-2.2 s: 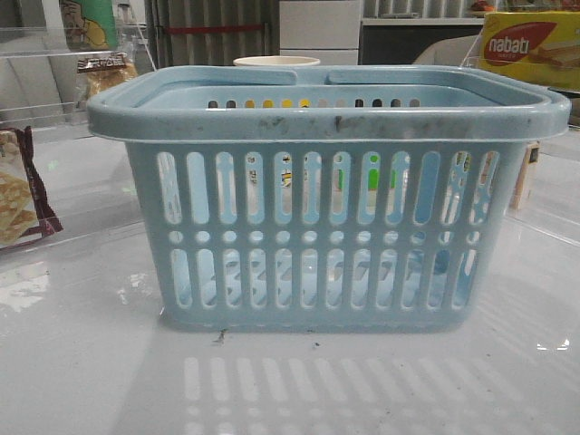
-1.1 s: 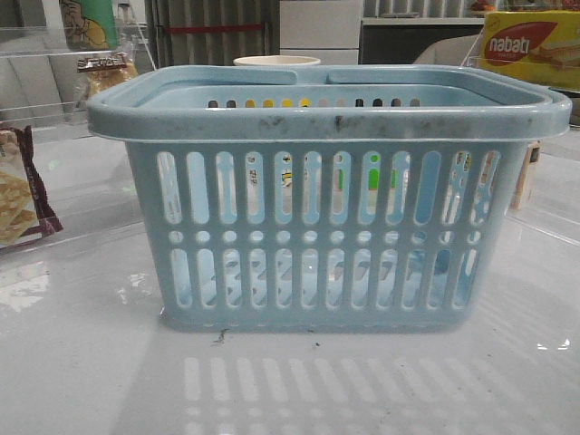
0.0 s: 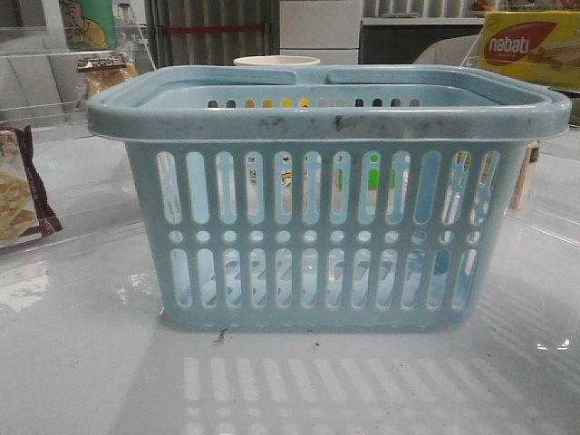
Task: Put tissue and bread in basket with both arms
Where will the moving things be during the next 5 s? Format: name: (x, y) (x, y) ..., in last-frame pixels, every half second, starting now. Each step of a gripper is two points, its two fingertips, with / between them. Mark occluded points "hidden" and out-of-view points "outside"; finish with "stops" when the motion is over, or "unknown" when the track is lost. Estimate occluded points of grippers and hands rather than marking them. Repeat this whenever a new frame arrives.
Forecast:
black tissue pack: hidden hidden hidden hidden hidden hidden hidden hidden (321, 218) (339, 254) (349, 275)

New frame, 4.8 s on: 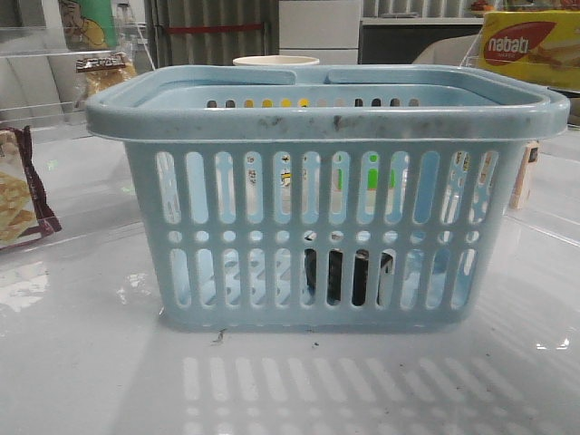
bread in clear wrapper: (107, 82) (107, 82) (107, 82) (107, 82) (107, 82) (104, 80) hidden (250, 98) (288, 229) stops
left gripper: outside outside (14, 49)/(90, 51) (44, 61)/(98, 62) (75, 73)/(107, 74) (85, 76)/(108, 78) outside outside outside outside outside

